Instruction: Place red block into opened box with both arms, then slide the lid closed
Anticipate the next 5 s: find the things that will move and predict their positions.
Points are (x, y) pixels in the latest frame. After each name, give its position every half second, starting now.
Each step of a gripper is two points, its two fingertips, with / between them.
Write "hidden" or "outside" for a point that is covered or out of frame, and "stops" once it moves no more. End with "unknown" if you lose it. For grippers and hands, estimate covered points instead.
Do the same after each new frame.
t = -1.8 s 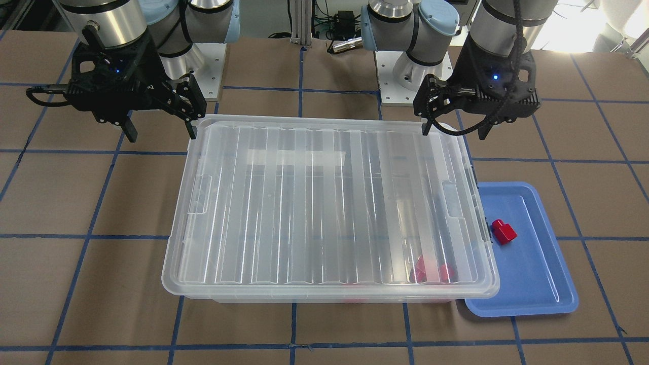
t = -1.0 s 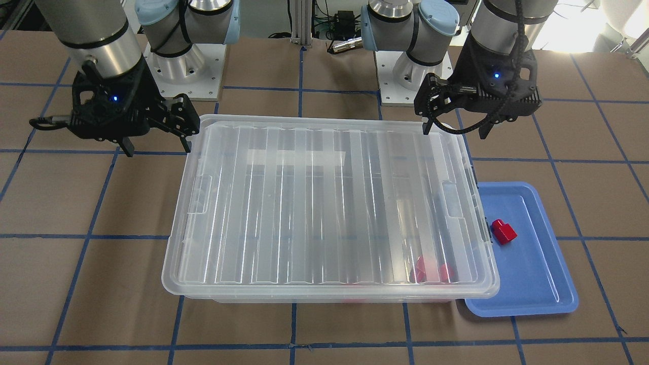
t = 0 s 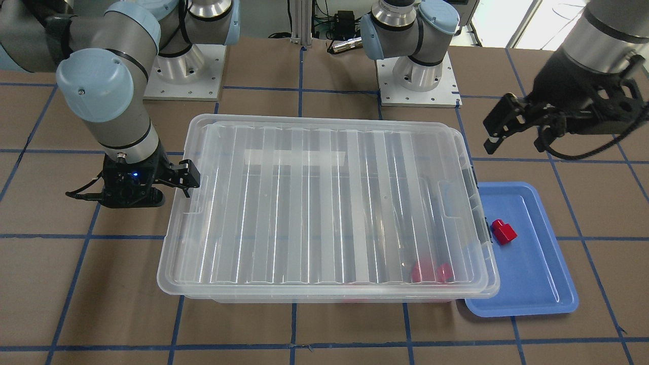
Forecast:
clear plastic lid: (324, 203) (297, 204) (274, 204) (251, 204) (228, 204) stops
red block: (504, 231) (504, 231) (504, 231) (504, 231) (504, 231) (515, 230) (529, 230) (508, 221) (463, 206) (429, 200) (414, 208)
robot's left gripper: (534, 149)/(488, 151) (568, 176)/(533, 182) (543, 202)/(516, 210) (523, 211)/(498, 220) (516, 221)/(493, 232) (508, 231)/(495, 237) (524, 237)/(515, 242) (524, 214)/(513, 218) (460, 196)/(446, 197) (430, 198)/(416, 199) (418, 204)/(406, 206)
robot's right gripper: (186, 193)/(141, 195) (162, 195)/(114, 194) (124, 198)/(75, 193) (93, 198)/(43, 192) (84, 197)/(35, 191) (81, 196)/(30, 190) (83, 168)/(28, 163) (147, 131)/(90, 131) (174, 131)/(119, 132) stops

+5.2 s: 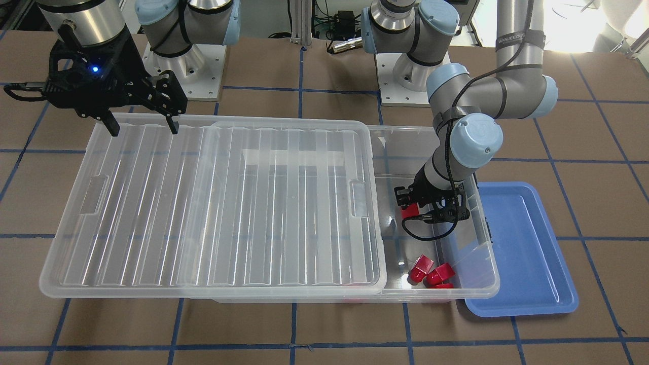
clear plastic lid: (224, 204) (224, 204) (224, 204) (224, 204) (230, 204) (244, 204) (272, 203) (301, 202) (317, 202) stops
robot's left gripper: (417, 205)/(404, 207) (435, 207)/(402, 210) (458, 178)/(416, 181) (465, 143)/(420, 144) (466, 138)/(419, 135) (468, 128)/(420, 125) (470, 126)/(422, 123) stops
robot's right gripper: (174, 131)/(119, 133) (142, 136)/(85, 137) (41, 143)/outside (52, 177)/(4, 180) (68, 188)/(23, 188) (94, 191)/(50, 192) (127, 193)/(82, 194) (162, 191)/(117, 194) (172, 190)/(128, 194) (168, 174)/(117, 179) (180, 128)/(123, 133)

